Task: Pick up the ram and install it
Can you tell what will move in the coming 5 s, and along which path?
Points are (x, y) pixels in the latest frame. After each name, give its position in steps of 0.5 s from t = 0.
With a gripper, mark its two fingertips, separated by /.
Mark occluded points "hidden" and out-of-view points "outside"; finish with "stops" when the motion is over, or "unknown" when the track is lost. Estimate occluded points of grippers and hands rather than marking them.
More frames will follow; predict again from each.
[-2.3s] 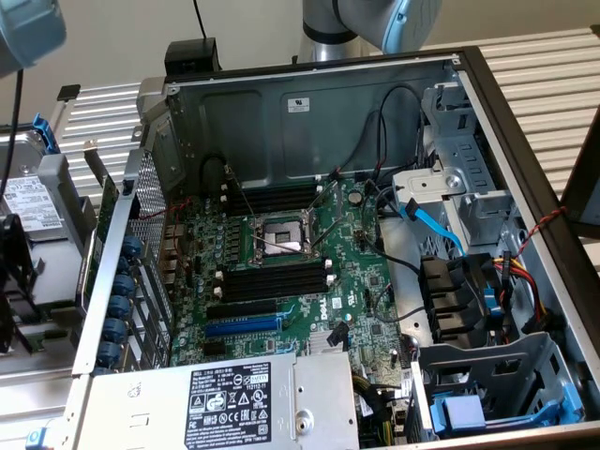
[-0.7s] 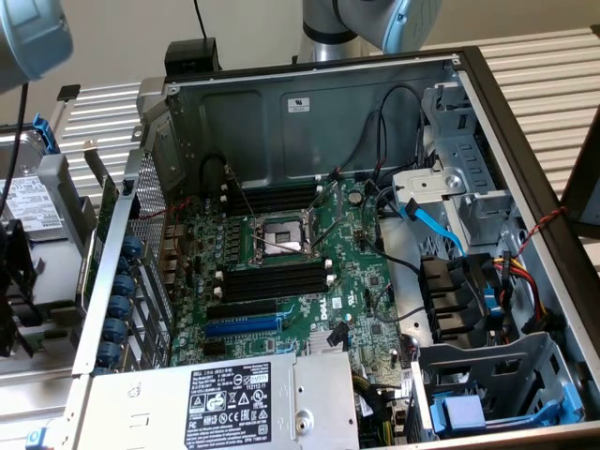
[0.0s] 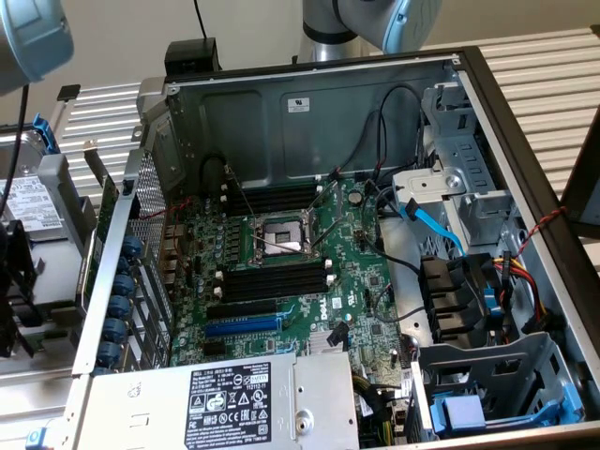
green RAM stick: (13, 337) (13, 337) (13, 337) (13, 337) (13, 337) (13, 337) (11, 325) (9, 312) (7, 300) (5, 287) (3, 273)
black two-finger gripper: (30, 353)/(40, 324) (33, 352)/(40, 328) (35, 350)/(39, 331) (35, 347)/(39, 332) (36, 344)/(38, 334) (37, 341)/(37, 336) outside outside outside outside outside

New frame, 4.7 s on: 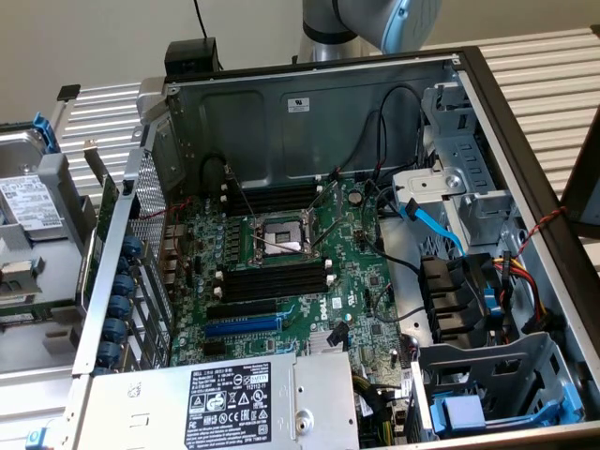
green RAM stick: (4, 282) (2, 266) (2, 246) (3, 224) (6, 202) (15, 191) (23, 180) (32, 169) (41, 158) (61, 153) (87, 151)
black two-finger gripper: outside outside outside outside (0, 205)/(2, 200) (15, 193)/(17, 188) (29, 182)/(31, 176) (44, 170)/(46, 164) (58, 158)/(61, 152) (80, 154)/(83, 148) (105, 151)/(108, 145)

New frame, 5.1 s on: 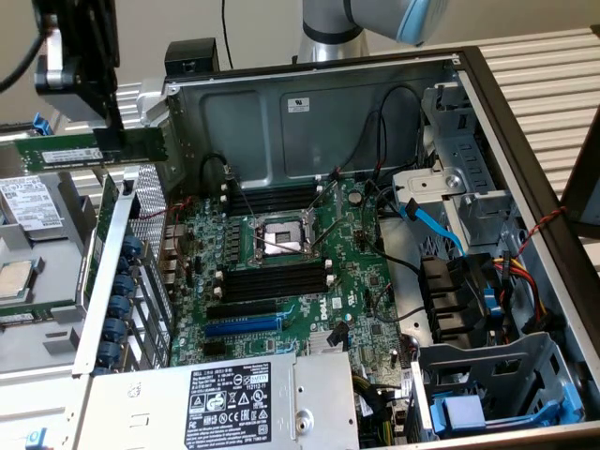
green RAM stick: (92, 151) (117, 150) (144, 153) (174, 159) (192, 160) (208, 162) (219, 166) (227, 170) (235, 173) (242, 176) (251, 178)
black two-finger gripper: (110, 150)/(112, 144) (135, 150)/(137, 144) (162, 152)/(164, 147) (193, 158)/(195, 153) (212, 159)/(213, 154) (228, 161)/(228, 155) (240, 165)/(240, 160) (248, 169)/(248, 163) (255, 173)/(255, 167) (262, 176)/(262, 171) (270, 179)/(270, 173)

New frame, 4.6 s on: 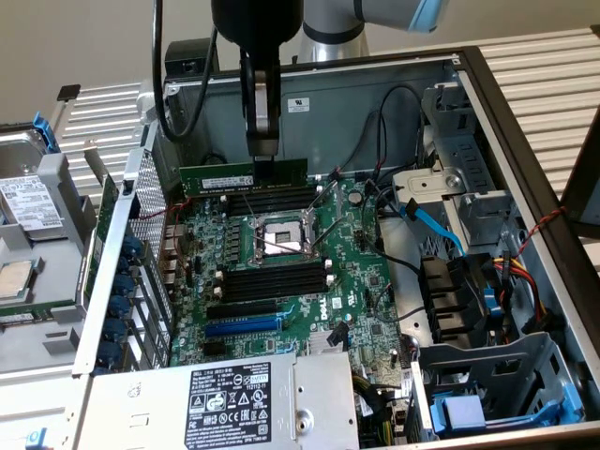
green RAM stick: (244, 177) (253, 178) (259, 182) (261, 189) (262, 196) (263, 203) (265, 208) (266, 213) (267, 217) (268, 221) (269, 224)
black two-finger gripper: (263, 177)/(263, 172) (272, 179)/(272, 173) (278, 183)/(278, 177) (280, 190)/(280, 185) (281, 197)/(281, 192) (283, 204)/(283, 198) (284, 209)/(284, 204) (286, 215)/(286, 209) (287, 218)/(287, 213) (287, 222)/(287, 216) (288, 225)/(288, 220)

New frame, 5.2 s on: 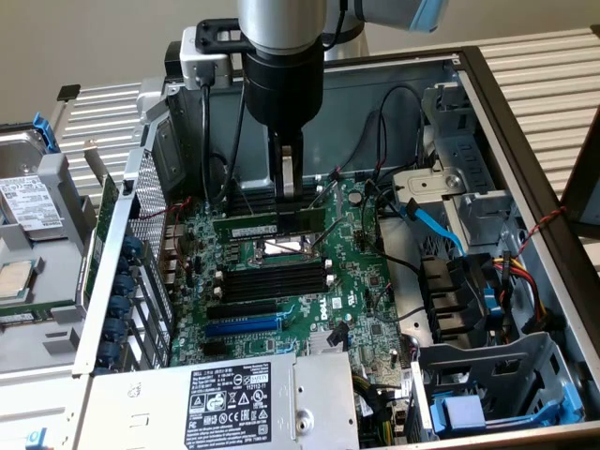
green RAM stick: (269, 226) (270, 231) (272, 235) (272, 239) (272, 242) (272, 246) (272, 249) (272, 251) (272, 252) stops
black two-finger gripper: (288, 227)/(288, 221) (289, 232)/(289, 226) (290, 237)/(290, 232) (289, 241)/(289, 235) (289, 244)/(289, 239) (289, 248)/(289, 242) (289, 251)/(289, 246) (289, 253)/(289, 247) (289, 255)/(289, 249) stops

